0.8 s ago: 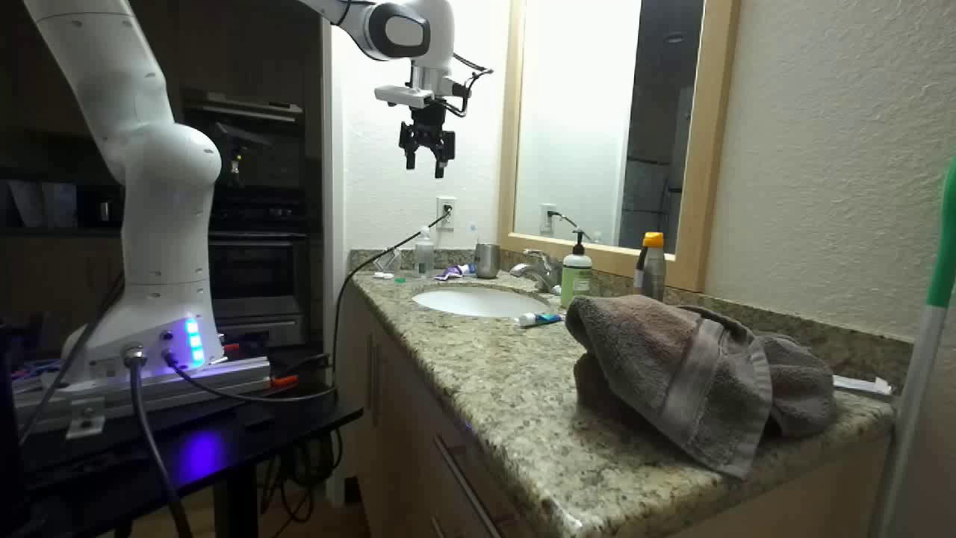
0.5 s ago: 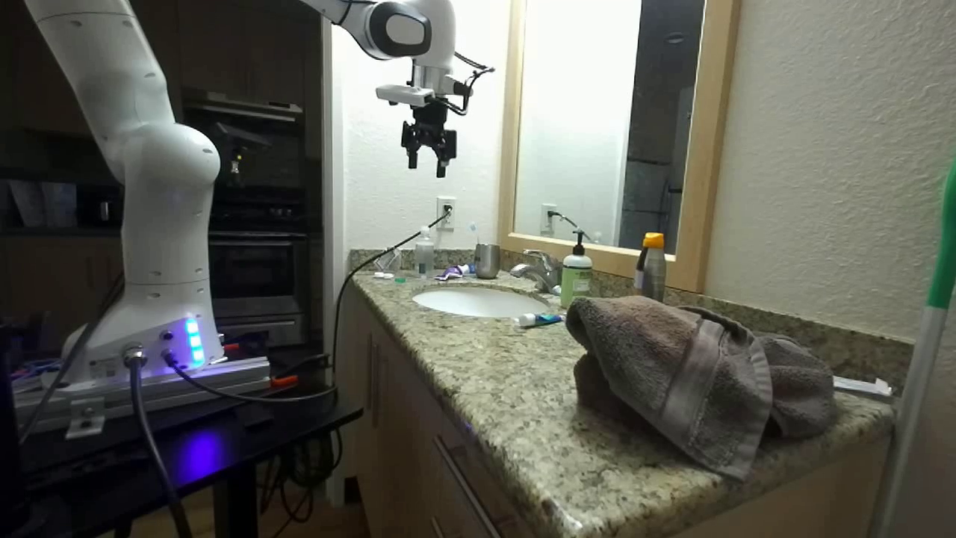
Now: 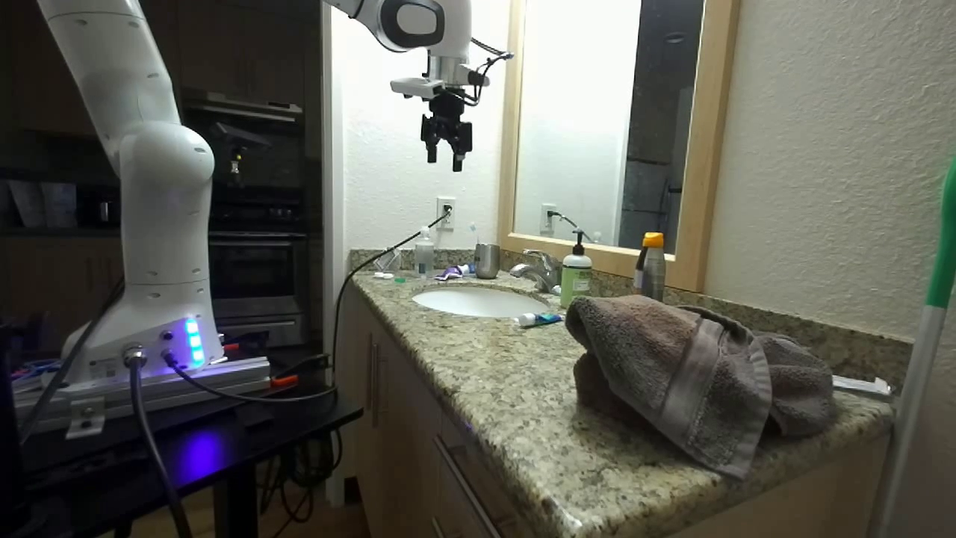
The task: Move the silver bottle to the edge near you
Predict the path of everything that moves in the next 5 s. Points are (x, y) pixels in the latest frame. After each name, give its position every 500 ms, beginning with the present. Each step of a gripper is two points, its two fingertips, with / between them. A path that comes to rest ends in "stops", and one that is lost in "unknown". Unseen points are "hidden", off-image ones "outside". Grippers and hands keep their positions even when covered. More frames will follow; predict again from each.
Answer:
gripper: (458, 171)/(433, 164) (502, 194)/(485, 191) (536, 189)/(526, 186) (554, 185)/(553, 183) (588, 180)/(597, 177) (599, 193)/(618, 191) (614, 221)/(650, 220) (620, 223)/(657, 219) (627, 245)/(666, 239) (627, 249)/(667, 244) (627, 267)/(660, 264)

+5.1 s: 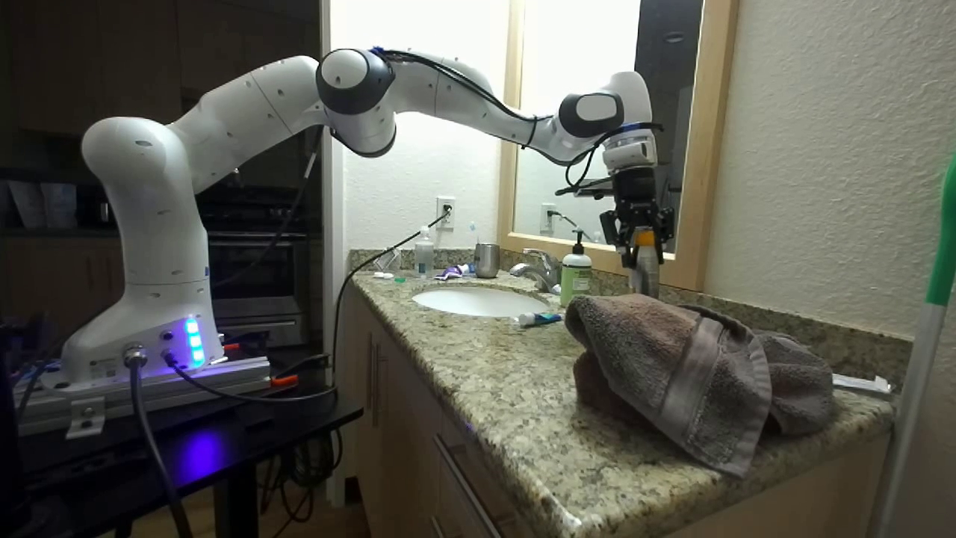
silver bottle with orange cap: (645, 284) (642, 279) (644, 223) (638, 176) (588, 177) (554, 206) (522, 239) (493, 270) (487, 292) (487, 305) (490, 306)
gripper: (629, 268)/(658, 265) (630, 268)/(654, 266) (634, 208)/(657, 208) (633, 149)/(654, 155) (591, 141)/(607, 158) (570, 147)/(587, 163) (554, 186)/(572, 199) (493, 236)/(518, 246) (477, 267)/(505, 270) (480, 279)/(509, 278) (470, 270)/(511, 274)

